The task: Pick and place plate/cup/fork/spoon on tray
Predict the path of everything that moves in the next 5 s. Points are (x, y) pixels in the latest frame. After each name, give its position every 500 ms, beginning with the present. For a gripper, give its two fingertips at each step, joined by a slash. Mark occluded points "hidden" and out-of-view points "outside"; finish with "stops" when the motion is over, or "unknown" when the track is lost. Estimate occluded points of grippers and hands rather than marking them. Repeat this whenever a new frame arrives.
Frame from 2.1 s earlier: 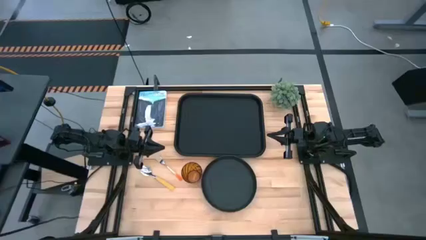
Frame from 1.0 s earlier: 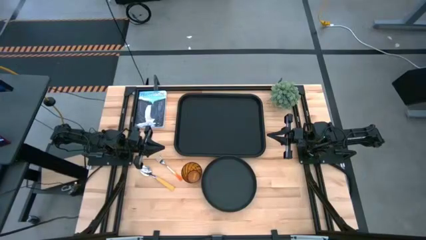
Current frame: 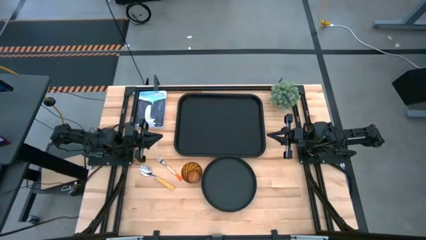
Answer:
robot's left gripper: (162, 135)/(162, 136) (160, 134)/(160, 134) (160, 130)/(160, 131) (168, 136)/(168, 137) (179, 144)/(179, 145) (188, 153)/(189, 158) (190, 157)/(192, 162) (191, 160)/(192, 167) (191, 161)/(192, 168) (190, 164)/(190, 164) (189, 157)/(189, 157)
robot's right gripper: (268, 135)/(268, 135) (268, 135)/(268, 135) (275, 129)/(275, 128) (273, 134)/(273, 134) (261, 133)/(261, 132) (260, 130)/(260, 130) (261, 126)/(261, 125) stops

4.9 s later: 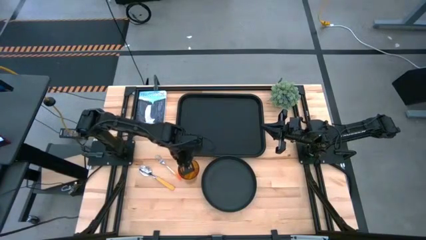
amber patterned cup: (188, 170) (199, 150) (212, 134) (224, 122) (233, 114) (236, 112) (237, 111) (237, 111) (238, 110) (238, 110) (242, 108)
robot's left gripper: (187, 161)/(188, 161) (198, 137)/(198, 138) (209, 124)/(209, 124) (222, 113)/(222, 113) (232, 102)/(232, 102) (233, 104)/(233, 105) (235, 99)/(237, 103) (224, 98)/(225, 103) (221, 114)/(222, 118) (231, 117)/(232, 121) (235, 113)/(237, 116)
robot's right gripper: (261, 126)/(261, 125) (262, 125)/(262, 125) (262, 123)/(262, 122) (262, 119)/(262, 119) stops

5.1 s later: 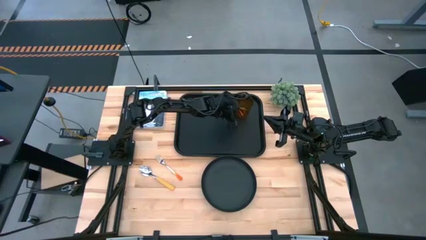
robot's left gripper: (236, 111)/(238, 115) (239, 107)/(241, 111) (240, 104)/(242, 107) (240, 108)/(242, 112) (235, 117)/(237, 120) (214, 146)/(216, 150) (202, 160)/(203, 164) (205, 160)/(210, 163) (205, 167)/(210, 171) (207, 172)/(209, 173) (211, 170)/(211, 170)
robot's right gripper: (264, 117)/(264, 117) (264, 117)/(264, 117) (265, 117)/(265, 117) (265, 117)/(265, 117) (265, 117)/(265, 117) (265, 119)/(265, 118) (264, 123)/(264, 123) (260, 123)/(260, 122) stops

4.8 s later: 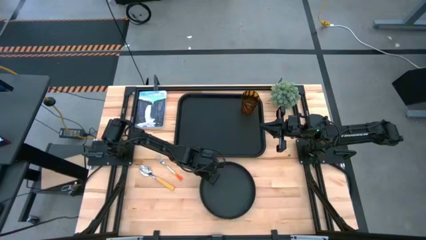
round black plate: (228, 190) (229, 163) (231, 139) (235, 133) stops
robot's left gripper: (208, 172)/(208, 173) (215, 152)/(215, 152) (210, 122)/(210, 122) (213, 119)/(215, 120) (206, 132)/(210, 135) (191, 155)/(193, 158) (185, 163)/(185, 163) (183, 168)/(184, 170) (200, 151)/(199, 153) (190, 159)/(190, 161) (170, 165)/(170, 167)
robot's right gripper: (260, 125)/(260, 125) (260, 125)/(260, 125) (261, 125)/(261, 125) (261, 125)/(261, 125) (261, 125)/(261, 124) (261, 123)/(261, 123) (261, 123)/(261, 123) (261, 126)/(261, 126) (267, 109)/(267, 109) stops

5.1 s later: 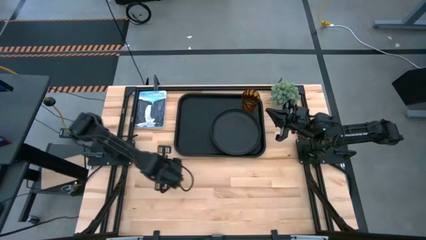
robot's left gripper: (169, 167)/(169, 169) (165, 164)/(164, 166) (169, 163)/(167, 168) (169, 165)/(167, 169) (168, 167)/(167, 168) (170, 166)/(170, 167) (169, 165)/(168, 165) (167, 163)/(167, 164) (168, 158)/(168, 159) (172, 143)/(172, 144) (186, 126)/(185, 126)

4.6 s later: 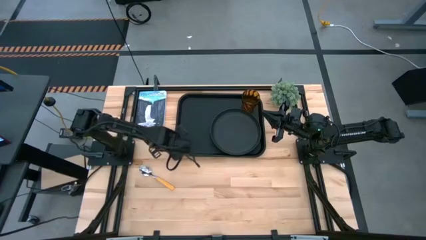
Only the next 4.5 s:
robot's left gripper: (174, 140)/(173, 140) (189, 124)/(188, 124) (197, 121)/(196, 121) (200, 124)/(199, 124) (202, 124)/(198, 125) (203, 118)/(201, 120) (202, 148)/(203, 150) (194, 177)/(196, 178) (174, 191)/(176, 191) (164, 183)/(166, 185)

